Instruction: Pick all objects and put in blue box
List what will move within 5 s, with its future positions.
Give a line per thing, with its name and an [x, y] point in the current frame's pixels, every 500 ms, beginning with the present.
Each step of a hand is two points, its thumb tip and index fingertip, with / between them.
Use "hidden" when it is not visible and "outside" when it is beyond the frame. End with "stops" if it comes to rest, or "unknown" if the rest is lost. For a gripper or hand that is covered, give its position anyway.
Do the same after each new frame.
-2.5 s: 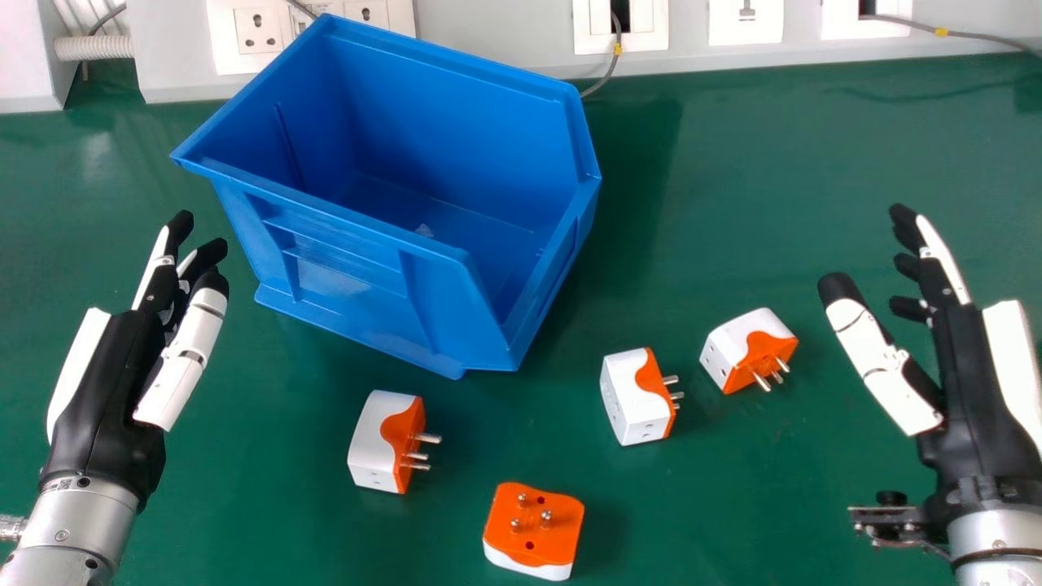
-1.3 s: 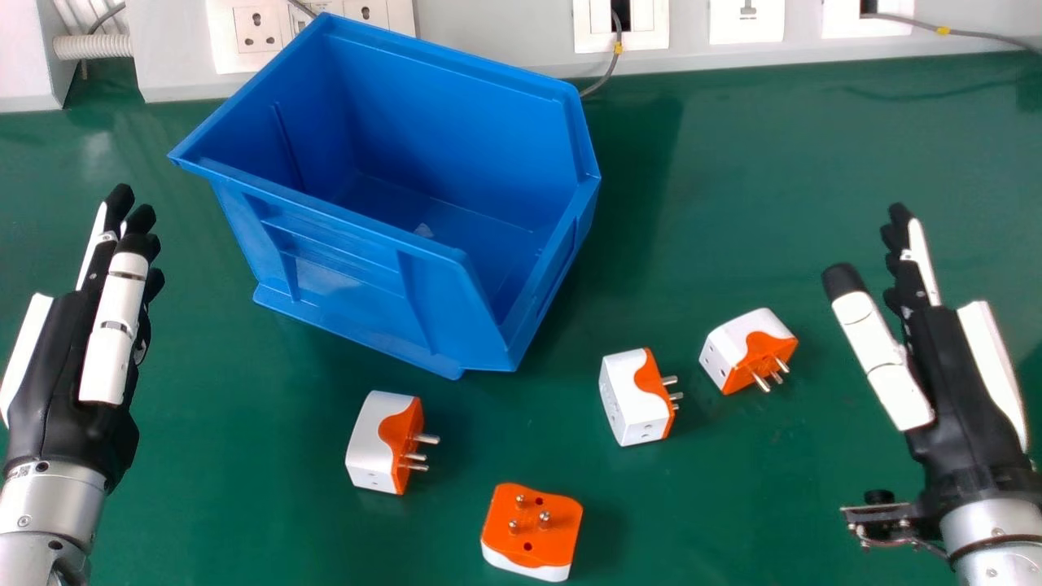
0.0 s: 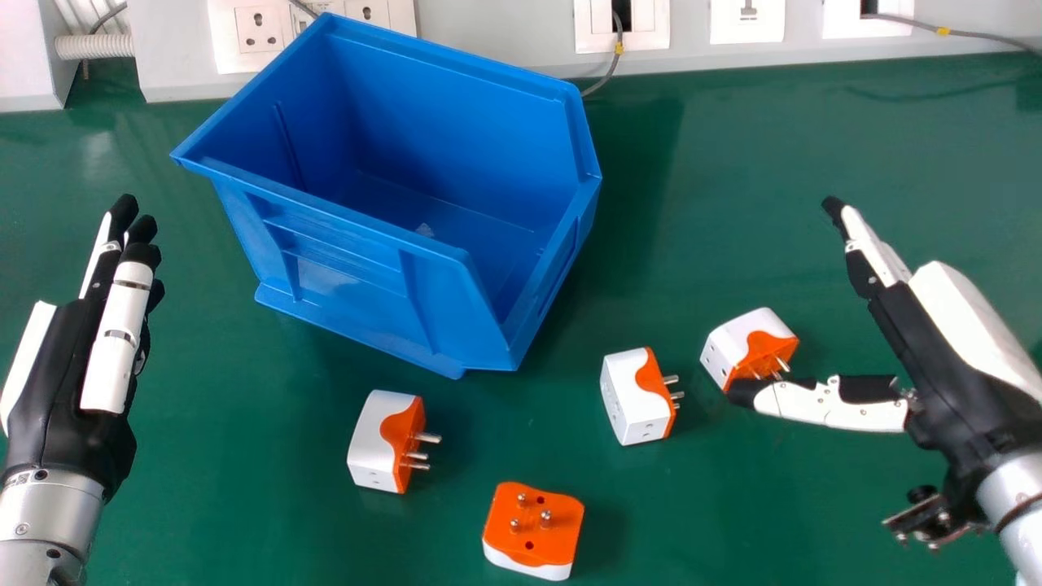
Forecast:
right robot hand: [734, 392]/[830, 203] [781, 419]/[782, 210] [801, 421]/[748, 232] [808, 427]/[733, 265] [815, 432]/[721, 293] [816, 422]/[718, 295] [811, 413]/[716, 290] [801, 420]/[708, 300] [805, 419]/[712, 304] [799, 423]/[707, 310] [793, 426]/[702, 316]

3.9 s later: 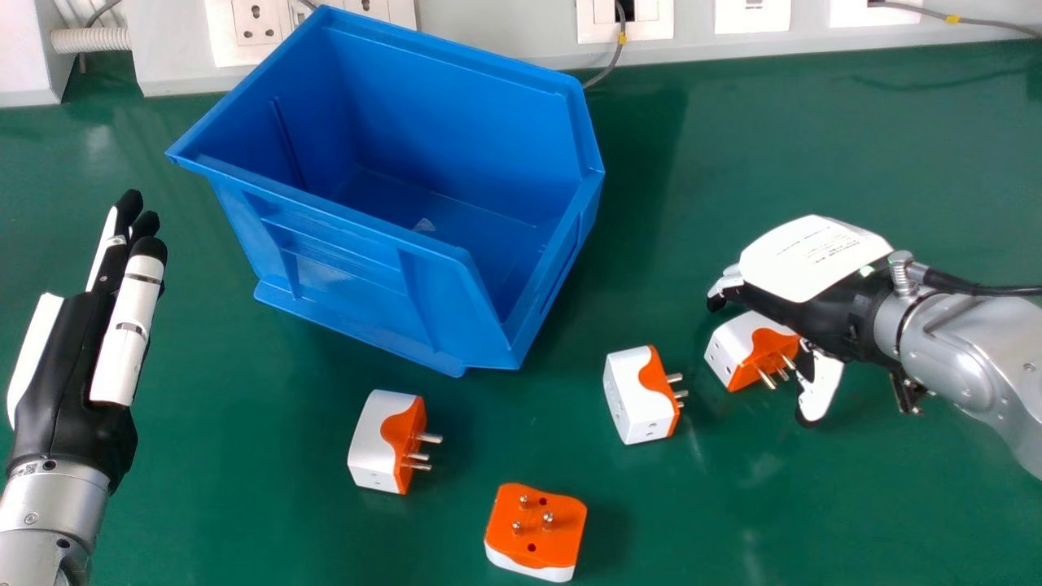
right robot hand: [806, 418]/[713, 303] [800, 422]/[708, 309] [794, 425]/[703, 314] [789, 428]/[698, 319] [788, 427]/[697, 319] [787, 421]/[698, 319] [785, 416]/[700, 320] [783, 405]/[711, 318] [778, 390]/[720, 311] [783, 387]/[728, 308] [788, 391]/[734, 308]

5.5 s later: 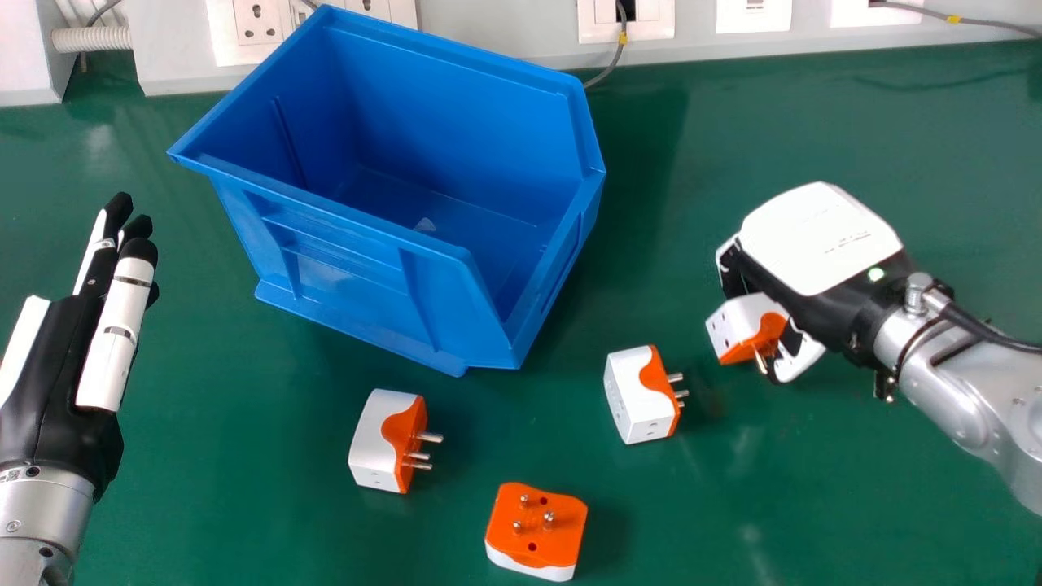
white and orange plug adapter: [752, 326] [742, 304] [733, 280] [723, 254] [689, 227] [620, 198] [534, 180] [484, 164] [464, 166] [457, 173] [453, 180]
left robot hand: [142, 244]/[122, 199] [146, 240]/[126, 195] [148, 238]/[129, 192] [148, 238]/[129, 194] [151, 238]/[131, 195] [158, 236]/[137, 194] [161, 236]/[141, 194] [162, 236]/[142, 195] [163, 243]/[140, 201] stops
right robot hand: [775, 376]/[731, 290] [764, 356]/[724, 266] [752, 335]/[716, 242] [740, 315]/[705, 216] [707, 290]/[669, 188] [643, 259]/[600, 156] [560, 241]/[515, 139] [512, 219]/[463, 122] [494, 219]/[443, 125] [489, 224]/[435, 132] [485, 230]/[429, 138]

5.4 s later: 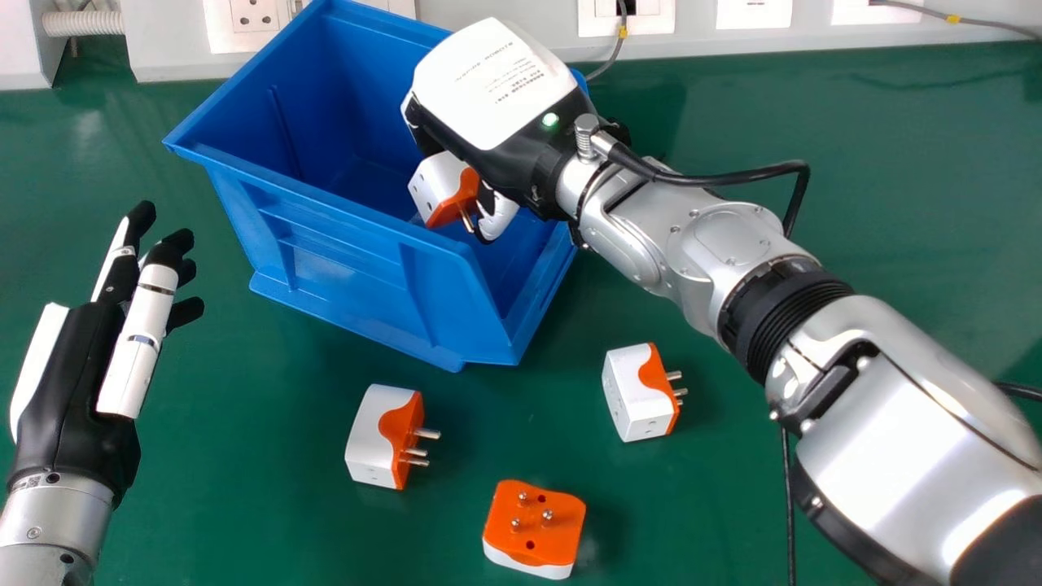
white and orange plug adapter: [449, 186] [460, 204] [471, 222] [480, 236] stops
left robot hand: [168, 249]/[147, 207] [174, 250]/[152, 209] [179, 251]/[158, 211] [186, 251]/[164, 212] [195, 243]/[172, 205] [201, 236]/[177, 199] stops
right robot hand: [482, 234]/[425, 143] [489, 227]/[413, 116] [496, 220]/[402, 90] [506, 207]/[405, 61] [528, 169]/[469, 23] [586, 174]/[580, 0] [659, 252]/[714, 23] [648, 339]/[748, 105] [604, 400]/[722, 210] [576, 424]/[688, 272] [573, 431]/[670, 296]

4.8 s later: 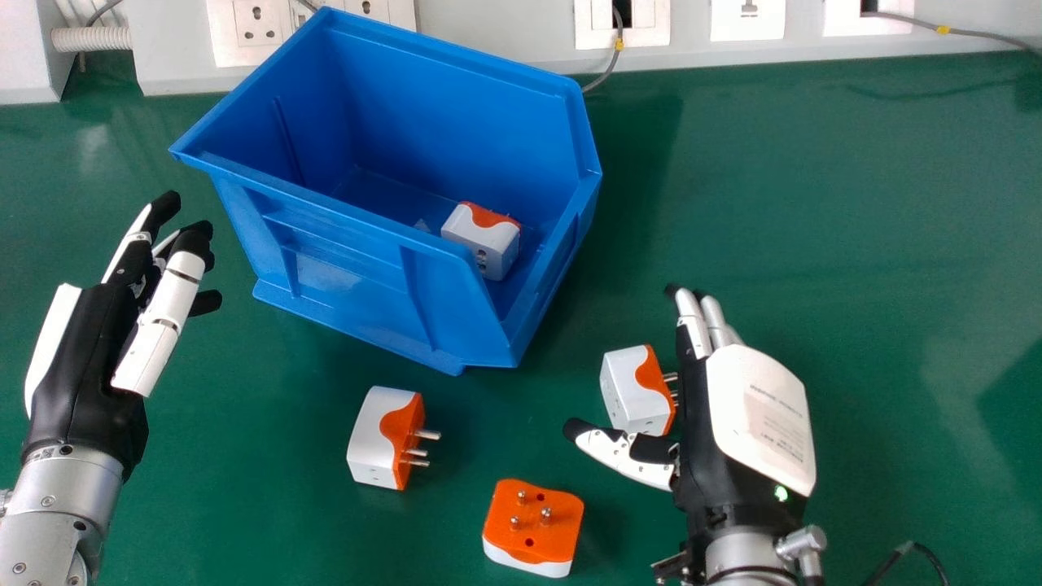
left robot hand: [195, 236]/[171, 197] [193, 232]/[169, 193] [190, 228]/[168, 190] [190, 225]/[168, 189] [191, 219]/[169, 184] [193, 216]/[172, 181] [194, 213]/[172, 177] [195, 208]/[172, 173] stops
right robot hand: [571, 428]/[672, 291] [575, 436]/[666, 303] [579, 440]/[661, 311] [582, 428]/[658, 306] [581, 429]/[652, 310] [577, 442]/[641, 322] [579, 445]/[634, 325] [581, 445]/[625, 323] [581, 447]/[613, 321] stops

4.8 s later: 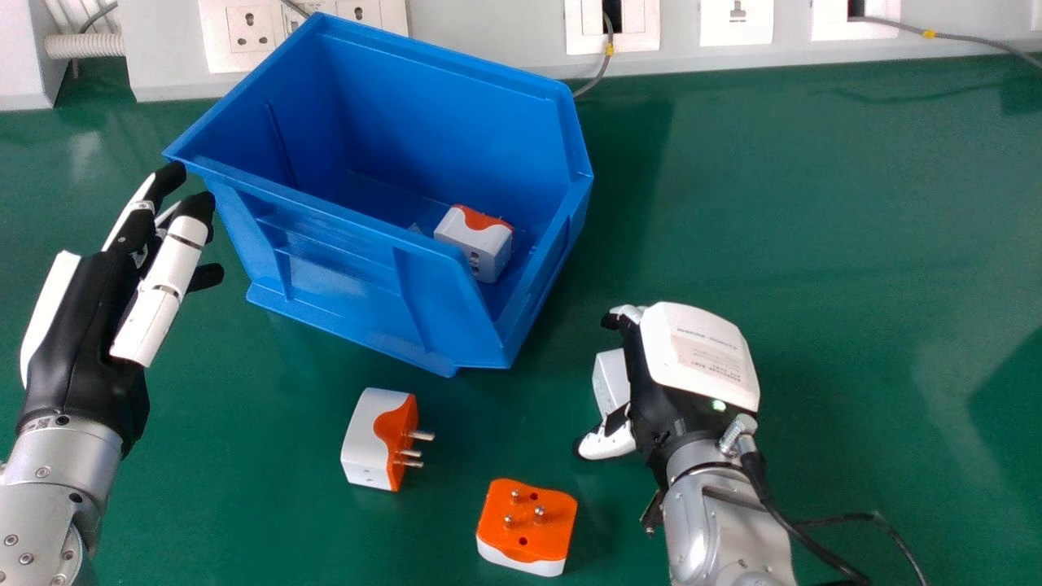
white and orange plug adapter: [640, 394] [640, 394] [640, 394] [640, 394] [643, 399] [648, 375] [655, 331] [655, 279] [649, 222] [611, 161] [542, 123]
right robot hand: [580, 448]/[607, 321] [581, 446]/[609, 329] [585, 447]/[610, 337] [589, 449]/[612, 345] [593, 450]/[618, 350] [593, 425]/[622, 327] [597, 385]/[631, 283] [592, 337]/[631, 228] [581, 284]/[622, 167] [547, 228]/[581, 107] [488, 192]/[510, 75]

